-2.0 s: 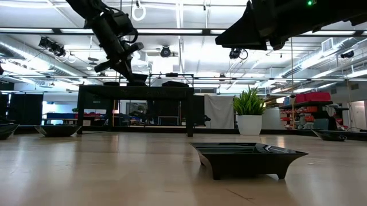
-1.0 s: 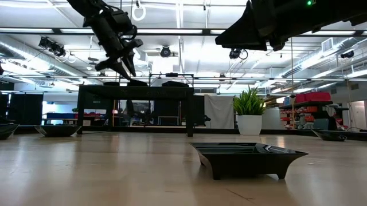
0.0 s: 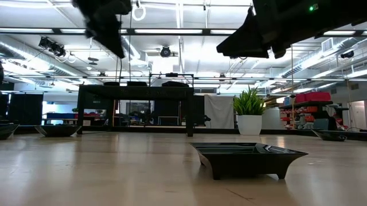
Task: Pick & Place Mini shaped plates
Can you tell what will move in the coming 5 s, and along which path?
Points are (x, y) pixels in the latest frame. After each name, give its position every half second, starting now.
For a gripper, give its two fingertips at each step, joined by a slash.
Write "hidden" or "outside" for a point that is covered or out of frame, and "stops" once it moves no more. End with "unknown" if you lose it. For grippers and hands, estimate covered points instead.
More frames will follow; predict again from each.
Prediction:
black teardrop mini plate: (1, 132) (1, 132) (1, 132) (1, 132) (1, 132) (2, 132) (10, 132) (14, 133) (19, 134) (21, 134) (23, 134)
robot's left gripper: (122, 58)/(124, 57) (25, 88)/(26, 88) outside outside/(2, 117) (1, 128)/(3, 129) outside (14, 140)/(15, 141) (26, 119)/(28, 120) outside/(7, 116) (11, 133)/(21, 133) (19, 133)/(22, 133)

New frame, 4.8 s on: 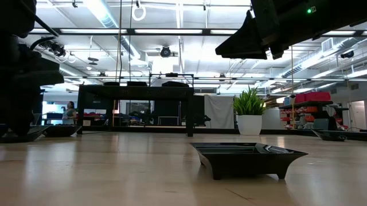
black teardrop mini plate: (22, 134) (25, 133) (66, 83) (100, 60) (111, 69) (113, 79) (111, 80) (112, 84) stops
robot's left gripper: (17, 133)/(22, 133) (22, 131)/(23, 131) (53, 84)/(53, 84) (107, 49)/(107, 49) (108, 68)/(108, 68) (109, 77)/(109, 77) (106, 77)/(106, 77) (107, 83)/(108, 83) (106, 82)/(110, 82) (117, 71)/(118, 71) (121, 81)/(121, 81)

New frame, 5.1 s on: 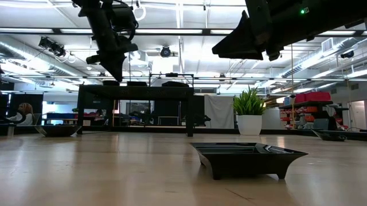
black square mini plate: (248, 160) (248, 160) (248, 160) (248, 160) (248, 160) (248, 160) (248, 160) (251, 157) (249, 125) (188, 36) (144, 44)
robot's left gripper: (120, 82)/(120, 81) (119, 77)/(120, 77) (129, 52)/(130, 51) (140, 52)/(140, 52) (199, 85)/(199, 84) (263, 64)/(273, 49) (246, 141)/(259, 160) (239, 157)/(244, 168) (252, 130)/(252, 131) (173, 20)/(173, 20) (130, 40)/(130, 40)
robot's right gripper: (213, 51)/(219, 55) (213, 51)/(219, 55) (213, 51)/(218, 55) (219, 52)/(223, 55) (258, 7)/(254, 22) outside outside outside outside outside (281, 6)/(272, 17)

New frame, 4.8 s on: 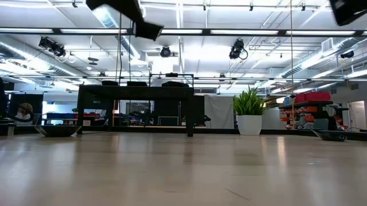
black square mini plate: (147, 30) (140, 64) (141, 70) (139, 75) (137, 78) (137, 79) (137, 80) stops
robot's left gripper: (142, 25)/(142, 25) (135, 59)/(135, 59) (136, 67)/(136, 67) (133, 72)/(133, 72) (132, 73)/(132, 73) (134, 72)/(134, 72) (134, 80)/(134, 80) (135, 74)/(134, 76) (140, 73)/(140, 73) (142, 84)/(142, 84) (144, 83)/(143, 83)
robot's right gripper: outside (237, 47)/(236, 49) (216, 68)/(218, 68) (204, 52)/(208, 54) (203, 52)/(208, 54) (203, 52)/(208, 54) (202, 49)/(207, 51) stops

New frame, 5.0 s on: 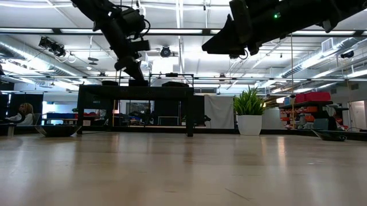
black rounded mini dish: (58, 130) (58, 130) (58, 130) (58, 130) (58, 130) (63, 131) (80, 118) (130, 81) (183, 46) (180, 60) (177, 75)
robot's left gripper: (144, 83)/(143, 83) (144, 62)/(144, 62) (101, 65)/(101, 65) (56, 107)/(51, 106) (58, 120)/(53, 123) (54, 131)/(52, 133) (58, 126)/(58, 126) (137, 40)/(137, 39) (180, 49)/(180, 49) (174, 74)/(175, 74) (174, 75)/(175, 75)

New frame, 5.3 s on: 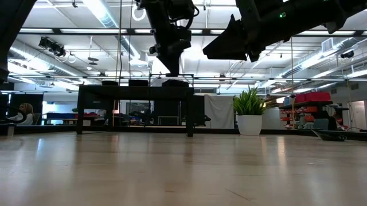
black teardrop mini plate: hidden hidden hidden hidden hidden hidden hidden hidden (365, 139) (365, 139) (348, 116)
robot's left gripper: (174, 74)/(176, 75) (173, 56)/(175, 55) (169, 70)/(169, 70) (168, 87)/(168, 87) (169, 88)/(170, 87) (169, 88)/(169, 88) (170, 88)/(170, 87) stops
robot's right gripper: (203, 52)/(207, 56) (204, 54)/(208, 58) (225, 59)/(228, 61) (315, 27)/(306, 44) outside outside (364, 130)/outside (305, 93)/(309, 102) outside outside outside

